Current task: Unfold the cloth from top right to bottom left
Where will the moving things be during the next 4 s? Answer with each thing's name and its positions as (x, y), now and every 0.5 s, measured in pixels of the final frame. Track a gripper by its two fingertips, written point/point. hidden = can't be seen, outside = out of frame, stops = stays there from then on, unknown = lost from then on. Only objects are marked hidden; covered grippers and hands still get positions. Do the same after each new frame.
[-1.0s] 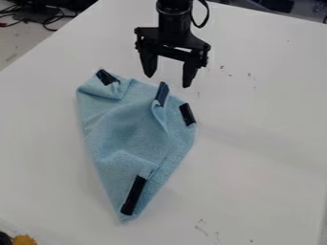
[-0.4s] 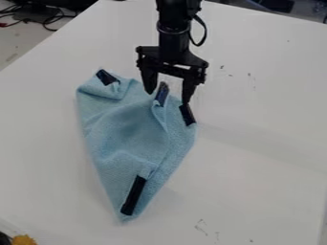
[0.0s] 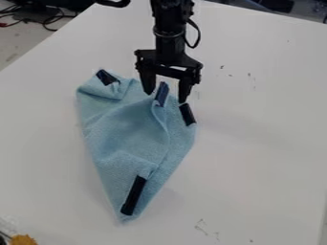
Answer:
light blue cloth with black tape: (135, 137) (135, 137) (135, 137) (134, 136) (126, 130) (100, 141) (83, 149) (80, 152) (79, 153)
black robot gripper: (149, 95)/(181, 103) (154, 95)/(172, 99) (158, 95)/(163, 96) (112, 74)/(117, 75) (44, 84)/(50, 84) outside outside outside outside

